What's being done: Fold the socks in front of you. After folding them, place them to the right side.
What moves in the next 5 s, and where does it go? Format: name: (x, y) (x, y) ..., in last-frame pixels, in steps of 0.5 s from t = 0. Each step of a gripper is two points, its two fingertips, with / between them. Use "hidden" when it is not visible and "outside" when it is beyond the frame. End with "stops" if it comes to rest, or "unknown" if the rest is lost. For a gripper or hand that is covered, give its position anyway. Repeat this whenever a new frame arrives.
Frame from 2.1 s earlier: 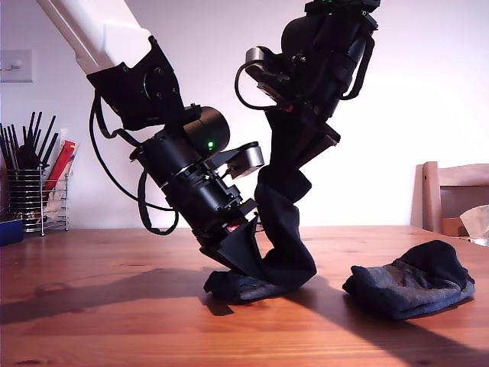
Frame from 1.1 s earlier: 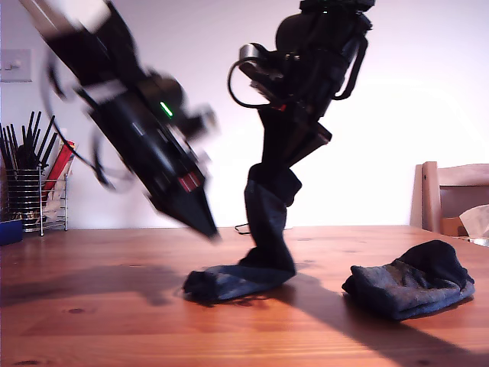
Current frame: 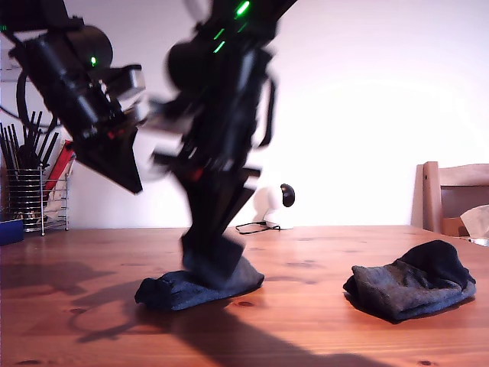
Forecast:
gray and black sock: (200, 276) (165, 281) (164, 283) (164, 284) (165, 284) (165, 284) (165, 284) (164, 284) (164, 284) (170, 286) (172, 283)
robot's left gripper: (142, 194)/(142, 194) (128, 165)/(128, 165) (122, 172)/(122, 172) (106, 195)/(116, 186) (164, 159)/(164, 159) (163, 178)/(164, 178) (130, 196)/(130, 196) (104, 227)/(107, 224) (100, 267)/(124, 248) (112, 287)/(136, 268) (134, 273)/(141, 267)
robot's right gripper: (199, 250)/(201, 250) (139, 259)/(153, 257) (119, 217)/(141, 221) (198, 188)/(213, 192) (202, 158)/(203, 158) (202, 161)/(202, 161) (213, 176)/(214, 176) (236, 165)/(237, 166) (234, 163)/(235, 163) stops

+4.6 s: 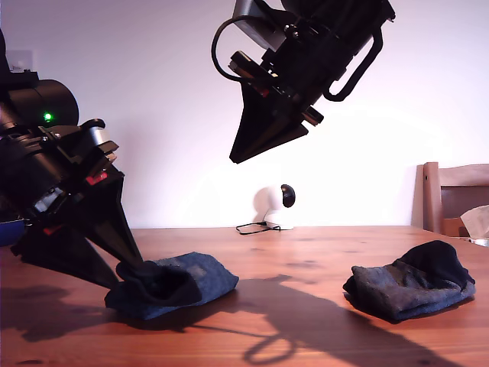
gray and black sock: (171, 286) (172, 283) (173, 279) (167, 275) (151, 280) (151, 280) (151, 280) (151, 281) (157, 289) (208, 308) (208, 308)
robot's left gripper: (115, 288)/(139, 268) (137, 270)/(139, 268) (154, 238)/(156, 237) (126, 248)/(127, 247) (100, 262)/(110, 258) (109, 256)/(123, 248) (129, 221)/(142, 213) (154, 238)/(154, 238) (168, 298)/(168, 298) (220, 311)/(220, 310) (217, 316)/(217, 316)
robot's right gripper: (231, 161)/(231, 161) (230, 161)/(231, 161) (228, 161)/(229, 161) (228, 161)/(229, 161) (222, 158)/(223, 158) (218, 155)/(218, 155) (216, 156)/(216, 156) (199, 193)/(200, 193) (209, 194)/(210, 194) (243, 250)/(244, 251) (246, 256)/(261, 262)

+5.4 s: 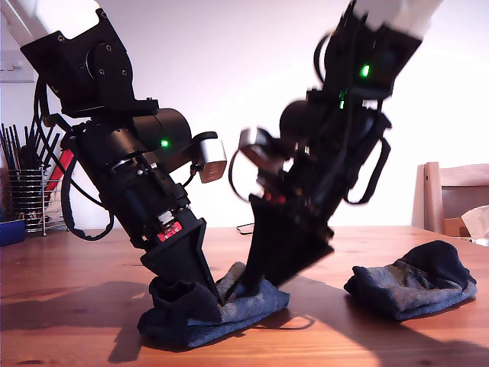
gray and black sock: (208, 309) (206, 307) (205, 304) (204, 301) (215, 291) (235, 277) (273, 262) (317, 248) (357, 236) (385, 238) (390, 249)
gray and black sock: (413, 283) (413, 283) (413, 283) (413, 283) (413, 283) (413, 283) (413, 283) (413, 283) (413, 283) (428, 280) (435, 278)
robot's left gripper: (221, 318)/(221, 318) (219, 319)/(219, 319) (218, 320)/(218, 320) (212, 317)/(212, 317) (201, 261)/(201, 261) (192, 260)/(192, 260) (185, 259)/(185, 259) (187, 257)/(187, 257) (187, 257)/(187, 257) (183, 256)/(183, 256) (177, 255)/(177, 256)
robot's right gripper: (245, 289)/(260, 294) (234, 298)/(249, 304) (233, 299)/(244, 302) (240, 304)/(242, 304) (247, 292)/(248, 292) (264, 258)/(266, 258) (290, 216)/(292, 216) (335, 192)/(337, 192) (366, 192)/(368, 193) (402, 194)/(404, 194) (410, 224)/(412, 223)

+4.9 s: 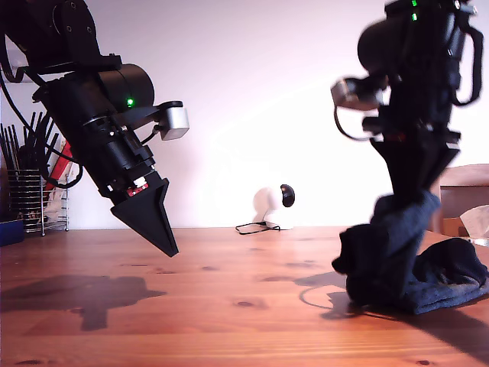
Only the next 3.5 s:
gray and black sock: (386, 248) (409, 256) (423, 264) stops
gray and black sock: (433, 278) (445, 277) (454, 279) stops
robot's left gripper: (176, 255)/(177, 256) (176, 256)/(176, 256) (169, 258)/(169, 258) (170, 257)/(170, 257) (181, 250)/(182, 250) (216, 210)/(216, 209) (195, 84)/(195, 83) (169, 14)/(169, 14)
robot's right gripper: (404, 215)/(406, 215) (439, 235)/(441, 235) (460, 257)/(472, 252) (459, 252)/(476, 243) (437, 224)/(451, 220) (310, 171)/(310, 171) (284, 138)/(285, 138) (313, 11)/(314, 12)

